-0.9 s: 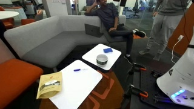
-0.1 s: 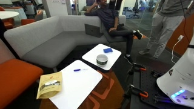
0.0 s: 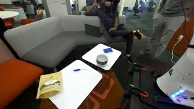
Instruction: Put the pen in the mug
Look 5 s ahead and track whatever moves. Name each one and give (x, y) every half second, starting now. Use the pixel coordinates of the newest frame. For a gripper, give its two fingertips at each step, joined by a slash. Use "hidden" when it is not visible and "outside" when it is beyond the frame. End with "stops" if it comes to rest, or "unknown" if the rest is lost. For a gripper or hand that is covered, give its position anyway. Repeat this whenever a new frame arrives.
gripper: (112, 13)/(107, 13) (94, 34)/(90, 40) (86, 44)/(84, 49) (84, 45)/(82, 50) (79, 53)/(78, 59) (81, 59)/(81, 65) (79, 63)/(78, 70) (76, 66)/(76, 71) (76, 67)/(76, 71) (76, 69)/(76, 71) (75, 68)/(75, 69)

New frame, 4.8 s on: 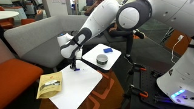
white pen with blue cap: (80, 70) (82, 66) (84, 63) (86, 60) (90, 56) (94, 52) (100, 51) (103, 52) (103, 55) (101, 57) (102, 58)
gripper: (75, 69)/(75, 70) (75, 63)/(75, 64) (80, 58)/(79, 59) (84, 55)/(83, 56) (88, 51)/(87, 51) (93, 46)/(92, 47) (99, 44)/(97, 45) (104, 46)/(102, 47) (103, 49)/(101, 49) (102, 52)/(99, 53) (101, 49)/(94, 51)

